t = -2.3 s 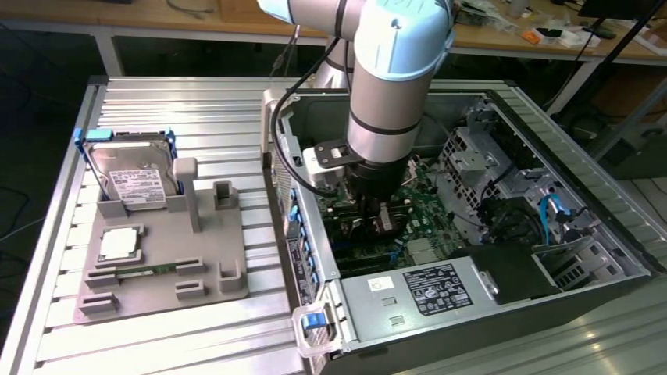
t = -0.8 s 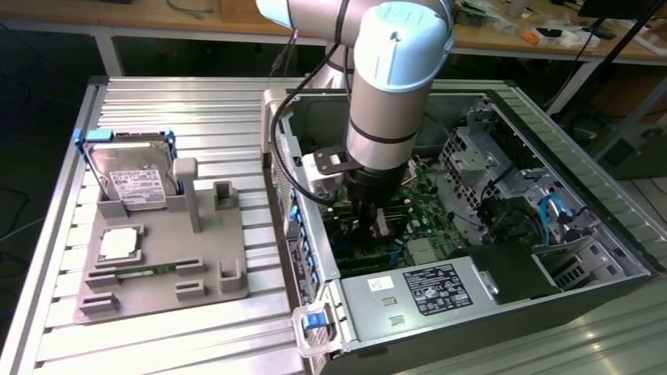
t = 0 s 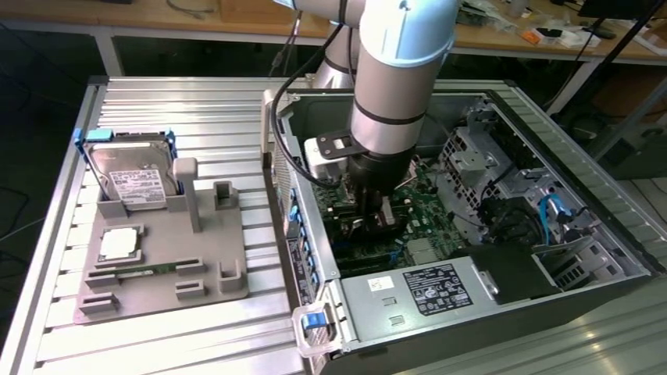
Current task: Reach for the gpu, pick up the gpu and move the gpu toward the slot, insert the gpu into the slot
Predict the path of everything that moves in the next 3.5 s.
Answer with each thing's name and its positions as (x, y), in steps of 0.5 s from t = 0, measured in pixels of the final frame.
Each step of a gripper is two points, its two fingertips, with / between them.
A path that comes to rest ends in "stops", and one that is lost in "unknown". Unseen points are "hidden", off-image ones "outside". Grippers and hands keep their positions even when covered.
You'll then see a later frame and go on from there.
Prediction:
gripper: (363, 215)/(369, 231) (364, 211)/(371, 227) (365, 208)/(372, 224) (368, 211)/(370, 216) stops

